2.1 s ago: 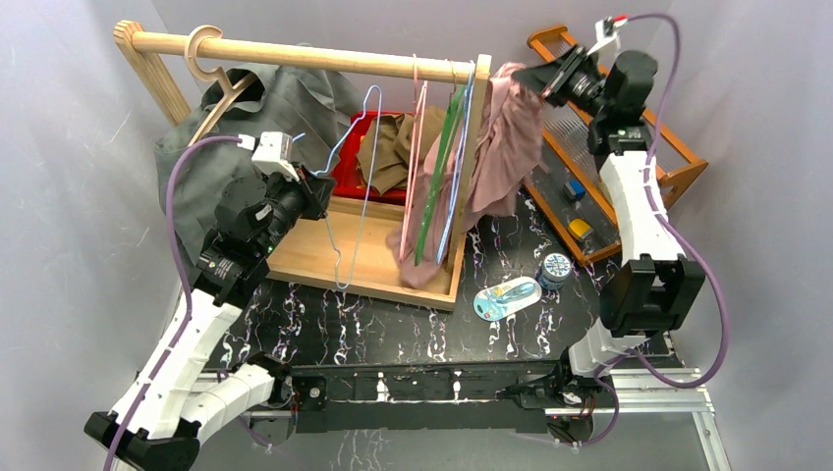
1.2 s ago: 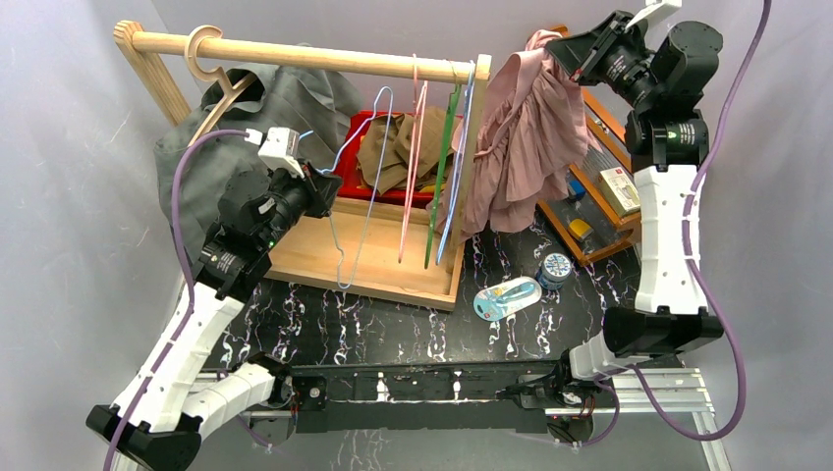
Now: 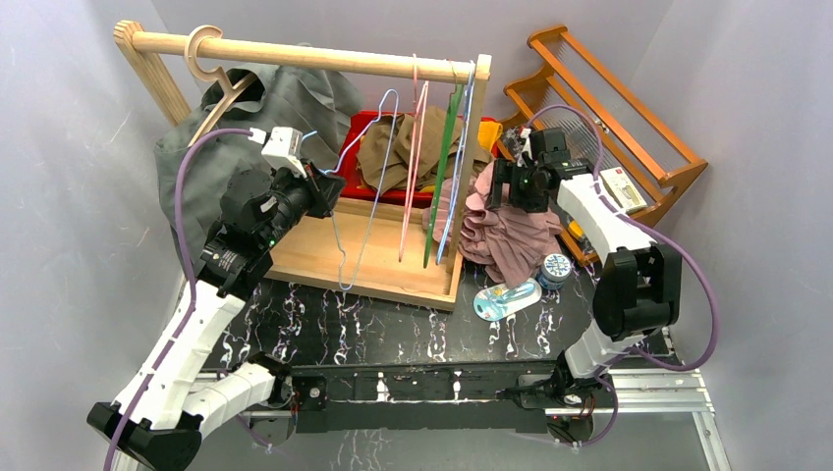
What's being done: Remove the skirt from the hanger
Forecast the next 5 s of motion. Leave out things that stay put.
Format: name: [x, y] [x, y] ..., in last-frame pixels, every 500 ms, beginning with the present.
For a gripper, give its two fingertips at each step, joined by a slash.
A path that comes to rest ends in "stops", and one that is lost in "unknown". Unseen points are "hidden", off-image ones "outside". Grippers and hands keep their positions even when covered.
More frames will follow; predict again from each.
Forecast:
pink skirt: [497, 224] [493, 222] [489, 222] [494, 220] [506, 181] [495, 122] [452, 92] [421, 121] [418, 142] [419, 153] [418, 151]
light blue wire hanger: [359, 186] [359, 185] [358, 185] [360, 188] [361, 189] [359, 187] [350, 182] [342, 180] [335, 184] [324, 189] [316, 189]
robot's left gripper: [343, 179]/[343, 179] [347, 181]/[348, 181] [339, 184]/[340, 184] [342, 186]/[343, 186] [344, 184]/[345, 184] [346, 183]/[347, 183] [341, 179]/[342, 179] [329, 175]/[330, 175] [326, 176]/[327, 176] [319, 169]/[320, 170] [302, 176]/[303, 176]
robot's right gripper: [486, 206]/[516, 210] [500, 229]/[532, 210] [484, 253]/[500, 224] [483, 249]/[497, 228] [499, 218]/[499, 218] [520, 119]/[520, 119] [480, 53]/[480, 53] [424, 51]/[424, 51] [422, 118]/[422, 118] [414, 151]/[419, 153] [441, 152]/[465, 160]

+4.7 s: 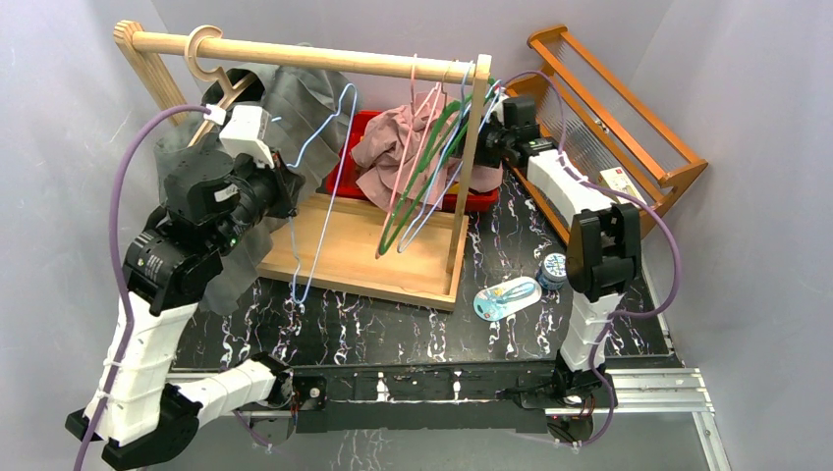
light blue wire hanger: [315, 187] [317, 190] [320, 195] [327, 202] [333, 207] [328, 187] [338, 145] [375, 123] [374, 138] [371, 146] [381, 150]
pink wire hanger: [411, 161] [401, 158] [394, 156] [394, 155] [393, 155] [396, 156] [395, 156] [397, 152] [403, 153] [406, 156] [424, 154]
robot's left gripper: [301, 176]/[303, 176] [302, 177]/[304, 178] [308, 183]/[309, 183] [317, 191]/[318, 191] [320, 186]/[321, 186] [316, 170]/[317, 170] [332, 123]/[333, 124] [374, 105]/[375, 106] [363, 125]/[387, 135] [288, 144]/[338, 156] [248, 118]/[305, 125]
robot's right gripper: [442, 152]/[466, 160] [444, 177]/[464, 183] [428, 171]/[433, 173] [417, 180]/[419, 180] [416, 184]/[422, 185] [447, 162]/[464, 170] [476, 157]/[496, 167] [480, 163]/[503, 170] stops

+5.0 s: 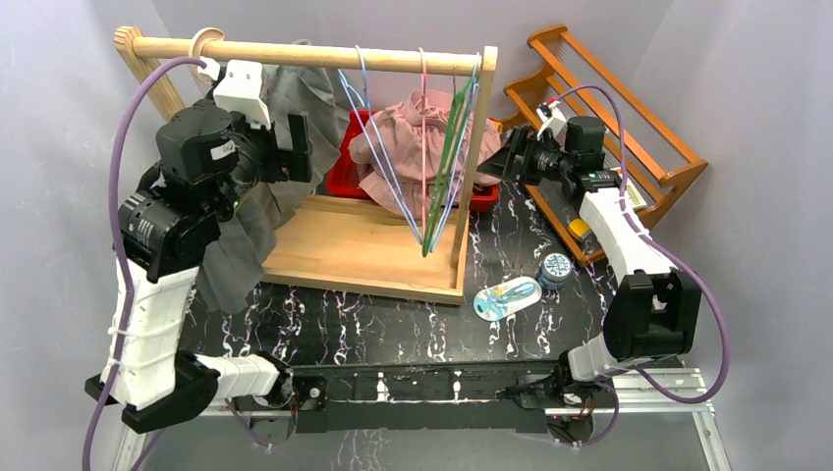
grey skirt: [252, 172] [252, 174] [260, 172] [273, 166] [280, 167] [280, 176] [281, 185] [303, 223] [341, 268] [363, 275] [364, 273]
light blue wire hanger: [381, 150] [369, 148] [381, 148] [378, 150] [374, 151] [369, 151] stops
wooden hanger: [224, 95] [224, 95] [224, 95] [229, 87] [235, 90] [241, 103] [247, 117] [284, 156] [346, 197] [380, 199] [385, 198]
robot's left gripper: [255, 135]/[311, 142] [233, 94]/[292, 105] [202, 100]/[259, 106] [240, 110]/[270, 110] [256, 112]/[263, 112] [256, 115]/[259, 115] [255, 136]/[258, 136] [288, 200]/[290, 200] [370, 225]/[371, 226] [385, 223]/[386, 223] [385, 226]/[386, 226]
robot's right gripper: [479, 167]/[500, 171] [478, 169]/[497, 173] [477, 169]/[496, 174] [477, 169]/[495, 174] [477, 169]/[495, 174] [477, 169]/[495, 174] [478, 171]/[497, 175] [478, 175]/[499, 181] [468, 171]/[483, 177] [450, 185]/[463, 183] [450, 190]/[455, 187]

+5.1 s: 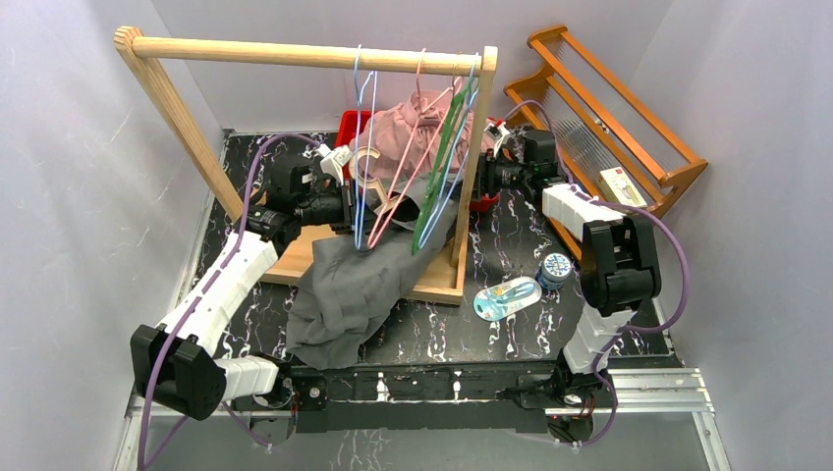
blue wire hanger: [450, 157] [455, 157] [457, 157] [460, 159] [462, 160] stops
robot's left gripper: [386, 226]/[387, 226] [378, 221]/[389, 220] [380, 213]/[393, 209] [375, 213]/[382, 209] [379, 209]/[388, 203] [380, 205]/[384, 202] [378, 202]/[379, 201] [371, 204]/[372, 204] [368, 208]/[369, 207] [350, 220]/[351, 220] [361, 210]/[362, 210]
robot's right gripper: [448, 192]/[456, 187] [459, 183]/[461, 182] [459, 186]/[461, 185] [459, 188]/[461, 187] [458, 190]/[461, 190] [457, 191]/[461, 190] [459, 192]/[462, 192] [457, 185]/[461, 186] [456, 185]/[456, 185] [469, 182]/[469, 182] [470, 167]/[480, 168]

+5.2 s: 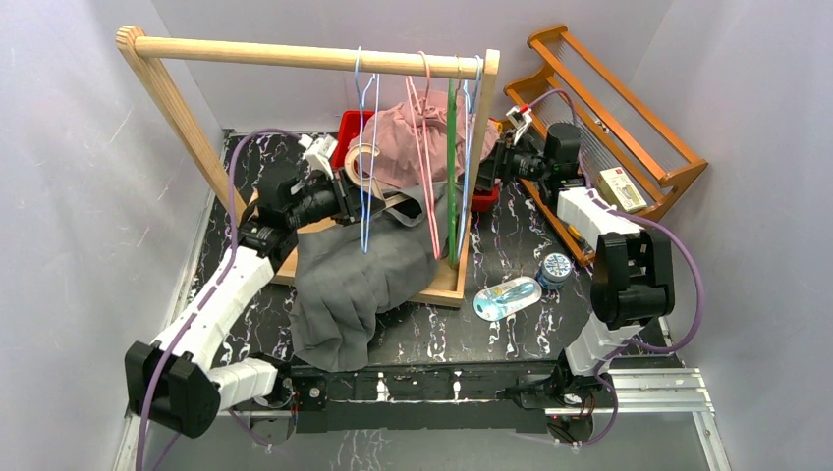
grey skirt: [367, 271] [367, 272] [367, 273] [367, 273] [367, 273] [366, 272] [368, 275] [375, 283] stops
wooden hanger: [383, 198] [387, 199] [389, 201] [389, 202] [388, 202] [388, 202] [381, 212] [376, 232] [374, 243] stops
robot's left gripper: [384, 204]/[385, 204] [386, 207]/[387, 206] [388, 207]/[389, 207] [387, 207]/[388, 206] [386, 206]/[387, 205] [384, 207]/[384, 206] [378, 202]/[388, 198] [376, 199]/[378, 199] [364, 213]/[365, 213] [355, 225]/[356, 225] [365, 214]/[366, 214]
robot's right gripper: [458, 176]/[469, 169] [430, 188]/[432, 173] [412, 204]/[409, 187] [409, 193]/[409, 193] [415, 199]/[418, 185] [412, 192]/[412, 192] [413, 192]/[413, 191] [412, 192]/[413, 192] [420, 188]/[420, 188] [423, 191]/[423, 191] [423, 184]/[423, 184]

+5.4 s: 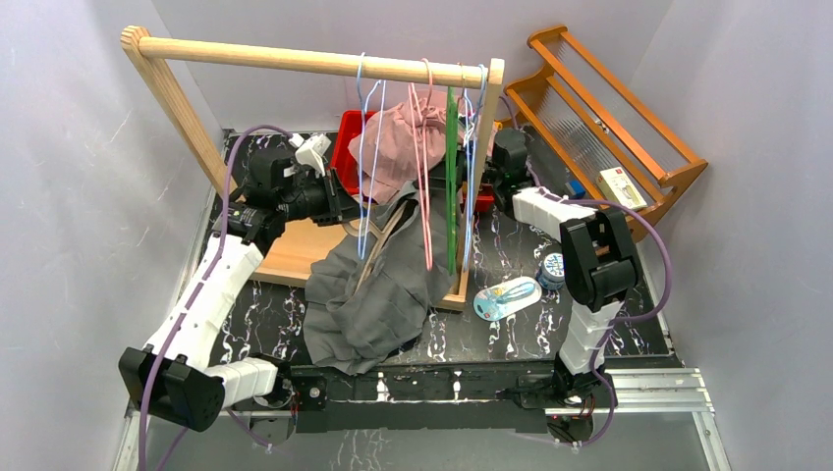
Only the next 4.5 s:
grey skirt: [379, 282] [379, 280] [379, 279] [382, 273] [383, 272] [386, 271] [385, 269] [383, 265] [375, 251] [371, 242]
wooden hanger: [374, 242] [374, 240] [374, 237] [373, 234] [372, 237] [372, 242] [375, 232] [376, 213] [357, 197] [349, 191]
robot's left gripper: [364, 212]/[365, 211] [367, 206]/[368, 205] [365, 210]/[366, 210] [364, 206]/[365, 206] [367, 222]/[368, 222] [360, 221]/[361, 221] [370, 203]/[371, 203] [351, 183]/[352, 182] [328, 162]/[329, 161] [320, 156]/[321, 155]
robot's right gripper: [414, 182]/[415, 181] [441, 168]/[459, 161] [441, 188]/[454, 173] [445, 174]/[445, 174] [460, 156]/[460, 156] [458, 164]/[458, 164] [462, 169]/[482, 167] [495, 194]/[521, 202] [438, 272]/[460, 264] [411, 308]/[430, 288]

